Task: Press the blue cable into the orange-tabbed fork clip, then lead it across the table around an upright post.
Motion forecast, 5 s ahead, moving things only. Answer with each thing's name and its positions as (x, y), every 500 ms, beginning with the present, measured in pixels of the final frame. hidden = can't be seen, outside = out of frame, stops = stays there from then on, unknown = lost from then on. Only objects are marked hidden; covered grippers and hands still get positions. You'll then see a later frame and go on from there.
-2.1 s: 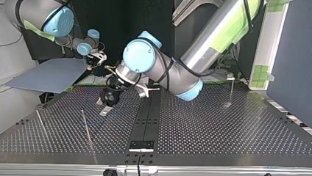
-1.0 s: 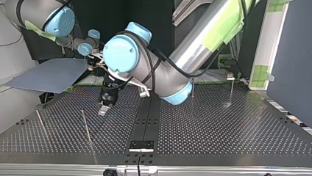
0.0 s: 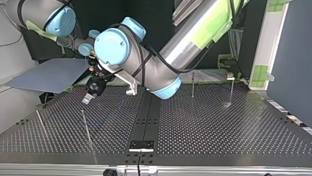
robot's left gripper: (89, 98) (93, 97) (94, 98) (102, 101) (112, 105) (112, 105) (113, 108) (103, 104) (91, 111) (96, 106) (100, 112)

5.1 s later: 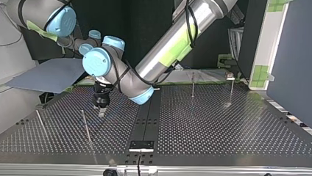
blue cable: (100, 110) (100, 109) (101, 109) (102, 108) (103, 107) (104, 106) (106, 104) (107, 103) (109, 102) (110, 101) (111, 100)
robot's left gripper: (99, 112) (106, 114) (114, 113) (124, 110) (129, 102) (133, 96) (146, 93) (155, 89) (160, 86) (160, 85) (164, 79)

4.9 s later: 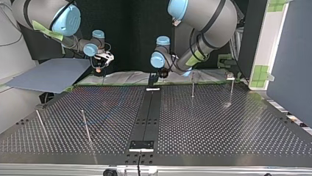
blue cable: (111, 100) (112, 100) (113, 100) (113, 99) (114, 99) (118, 97) (120, 97) (123, 97) (125, 97) (128, 97) (129, 97)
robot's left gripper: (163, 80) (167, 80) (169, 81) (174, 79) (176, 76) (177, 75) (179, 65) (187, 66) (196, 66) (202, 68) (203, 70)

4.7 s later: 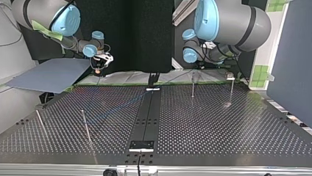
robot's left gripper: (203, 68) (203, 70) (204, 69) (205, 74) (206, 77) (203, 78) (204, 79) (203, 79) (205, 79) (205, 81) (207, 82)

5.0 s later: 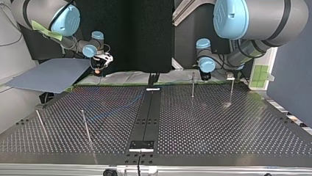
robot's left gripper: (207, 82) (207, 84) (206, 78) (206, 72) (204, 72) (200, 66) (199, 70) stops

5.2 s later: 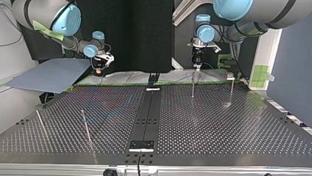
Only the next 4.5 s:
robot's left gripper: (197, 69) (194, 62) (190, 50) (189, 39) (184, 36) (182, 28) (177, 19) stops

